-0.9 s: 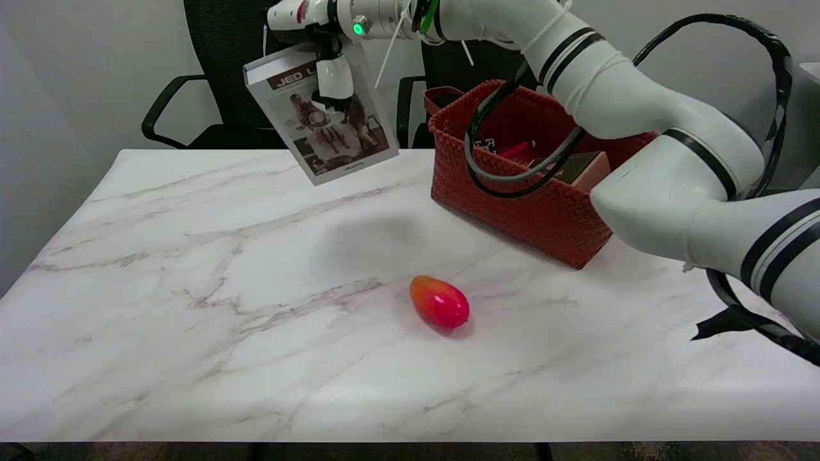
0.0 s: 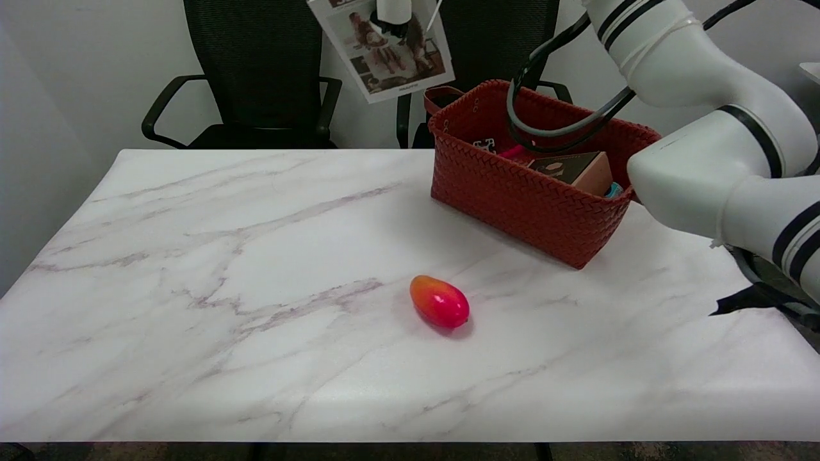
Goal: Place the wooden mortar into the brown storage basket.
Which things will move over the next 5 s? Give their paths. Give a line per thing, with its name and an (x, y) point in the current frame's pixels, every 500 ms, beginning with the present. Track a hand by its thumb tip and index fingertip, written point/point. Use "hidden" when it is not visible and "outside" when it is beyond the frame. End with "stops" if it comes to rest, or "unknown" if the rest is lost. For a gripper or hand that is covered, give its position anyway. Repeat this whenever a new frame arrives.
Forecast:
white box with printed photo: (379, 29) (428, 17) (477, 5) (506, 15) (516, 42) (521, 73) (521, 97) (527, 107) (535, 131) (545, 159) (545, 159)
white robot hand: (398, 35)/(366, 1) outside outside (518, 32)/(495, 4) (520, 50)/(498, 20) (522, 79)/(500, 48) (521, 102)/(500, 70) (521, 120)/(486, 34) (513, 90)/(488, 14) (502, 50)/(493, 0) outside

